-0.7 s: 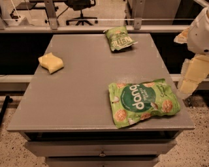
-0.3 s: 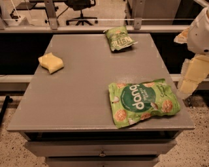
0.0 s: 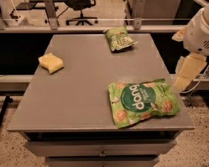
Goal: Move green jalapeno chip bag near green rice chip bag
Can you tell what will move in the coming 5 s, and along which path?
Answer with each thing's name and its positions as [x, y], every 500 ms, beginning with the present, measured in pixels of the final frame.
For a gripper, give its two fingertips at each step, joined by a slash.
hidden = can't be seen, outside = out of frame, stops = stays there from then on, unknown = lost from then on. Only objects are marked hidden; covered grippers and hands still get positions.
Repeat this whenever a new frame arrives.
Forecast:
green jalapeno chip bag: [120, 39] [120, 39] [120, 39] [120, 39] [120, 39] [120, 39] [121, 37] [119, 35] [114, 37] [110, 43] [112, 54]
robot gripper: [175, 92]/[172, 38] [155, 72]/[164, 28] [139, 59]/[154, 25] [125, 50]/[143, 25] [113, 45]/[132, 25] [110, 46]/[128, 26] [113, 43]/[123, 31] [115, 40]/[119, 34] [114, 39]/[116, 35] [113, 44]/[115, 40] [117, 55]/[118, 50]

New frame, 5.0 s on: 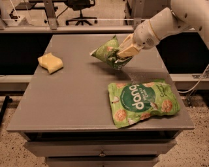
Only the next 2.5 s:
green jalapeno chip bag: [112, 54] [120, 62] [124, 67] [127, 69] [129, 72] [133, 73]
green Dang rice chip bag: [142, 101] [142, 101] [142, 101] [143, 103] [145, 107] [146, 109]
robot gripper: [117, 55]/[118, 50] [125, 63]/[126, 57] [131, 68]/[131, 61] [136, 72]/[133, 60] [142, 82]/[133, 53] [154, 75]/[149, 41]

